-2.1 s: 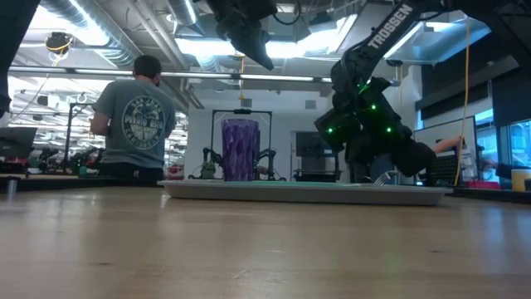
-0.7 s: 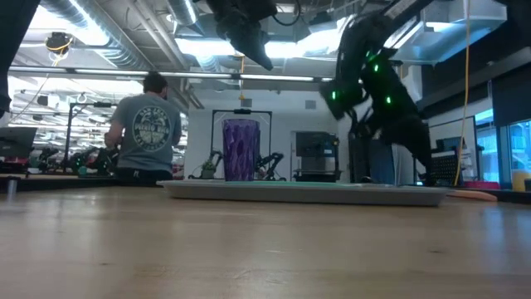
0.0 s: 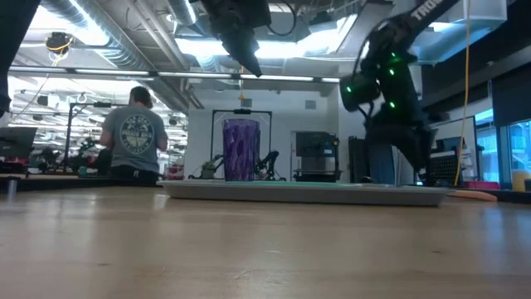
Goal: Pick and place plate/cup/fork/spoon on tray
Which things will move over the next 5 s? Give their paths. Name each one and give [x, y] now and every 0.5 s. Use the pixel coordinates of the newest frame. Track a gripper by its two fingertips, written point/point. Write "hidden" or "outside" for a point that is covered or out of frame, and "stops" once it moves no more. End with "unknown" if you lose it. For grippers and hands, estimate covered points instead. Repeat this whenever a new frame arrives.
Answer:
fork with orange handle: [453, 195] [453, 195] [448, 195] [441, 191] [419, 163] [382, 117] [360, 96] [365, 106] [385, 142] [398, 164] [408, 178]
light grey tray: [304, 192] [304, 192] [312, 192] [316, 193] [312, 192] stops
green plate: [285, 184] [285, 184] [292, 184] [295, 184] [292, 184] stops
robot's right gripper: [418, 169]/[424, 167] [437, 195]/[442, 191] [435, 199]/[438, 196] [425, 192]/[427, 190] [410, 171]/[413, 171] [372, 118]/[376, 121] [349, 94]/[353, 99] [354, 105]/[355, 110] [376, 142]/[379, 148] [389, 164]/[392, 169] [397, 177]/[400, 182]

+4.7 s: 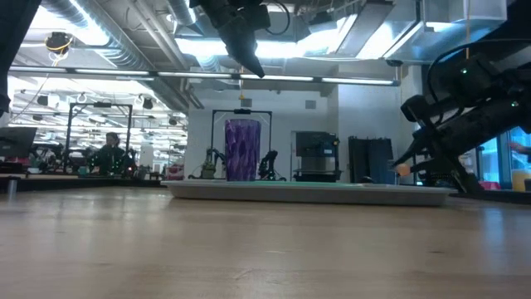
fork with orange handle: [401, 169] [412, 184] hidden hidden hidden hidden hidden hidden hidden hidden hidden
robot's right gripper: [390, 167]/[394, 172] [401, 182]/[405, 187] [396, 176]/[402, 184] [383, 158]/[388, 166] [387, 163]/[388, 165] [377, 158]/[377, 158] [380, 182]/[380, 183] [387, 187]/[387, 187] [382, 181]/[382, 181] [381, 167]/[382, 167] [375, 161]/[377, 162]

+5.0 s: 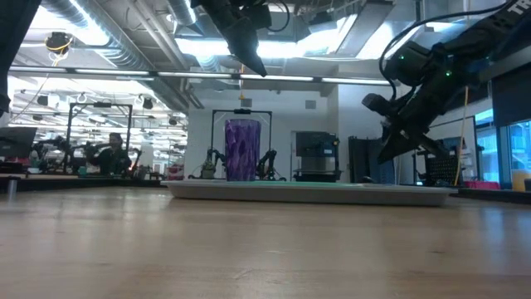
robot's left gripper: [267, 75]/[267, 75] [265, 77]/[265, 77] [265, 77]/[265, 77] [265, 77]/[265, 77] [265, 77]/[265, 77] [265, 77]/[265, 77] [265, 77]/[265, 77] [261, 79]/[261, 79] [261, 79]/[261, 79] [261, 79]/[261, 79] [227, 102]/[227, 102]
robot's right gripper: [375, 161]/[377, 162] [367, 146]/[372, 149] [386, 149]/[390, 150] [385, 176]/[389, 176] [383, 179]/[387, 179] [385, 187]/[388, 187] [371, 184]/[371, 184] [376, 191]/[376, 191] [379, 194]/[384, 195] [374, 177]/[379, 178] [383, 160]/[387, 161]

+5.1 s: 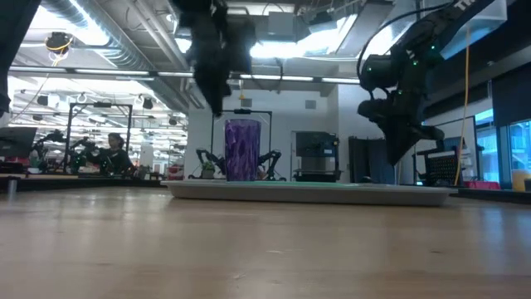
purple textured cup: [241, 154] [241, 154] [241, 154] [235, 154] [230, 153] [226, 153] [221, 153] [212, 152] [208, 150] [202, 149] [197, 147]
robot's left gripper: [221, 114]/[221, 114] [206, 164]/[206, 164] [209, 182]/[209, 182] [196, 194]/[196, 194] [200, 190]/[200, 190] [201, 175]/[201, 175] [174, 197]/[174, 197] [161, 201]/[161, 201] [146, 205]/[146, 205] [121, 213]/[121, 213] [124, 200]/[124, 200]
robot's right gripper: [389, 163]/[392, 163] [407, 179]/[407, 179] [401, 185]/[401, 185] [405, 199]/[405, 199] [404, 200]/[404, 200] [402, 200]/[403, 200] [403, 200]/[403, 200] [406, 202]/[406, 202] [418, 205]/[418, 205] [431, 208]/[431, 208] [429, 201]/[429, 201]

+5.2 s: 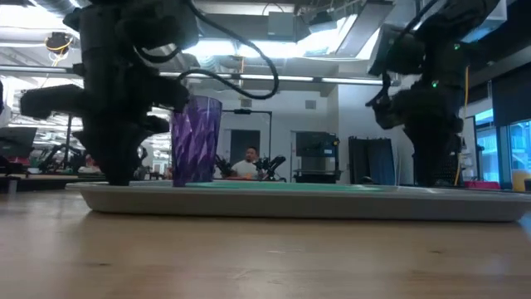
robot's left gripper: [121, 194]/[121, 194] [139, 133]/[139, 133] [156, 63]/[156, 63] [122, 26]/[122, 26] [88, 11]/[88, 11] [103, 34]/[103, 34] [133, 49]/[133, 49] [144, 88]/[144, 88] stops
robot's right gripper: [421, 187]/[421, 187] [391, 114]/[391, 114] [389, 37]/[389, 37] [417, 31]/[417, 32] [434, 39]/[434, 39] [427, 52]/[427, 52] [411, 63]/[411, 63] [411, 73]/[411, 73] [411, 81]/[411, 81] stops

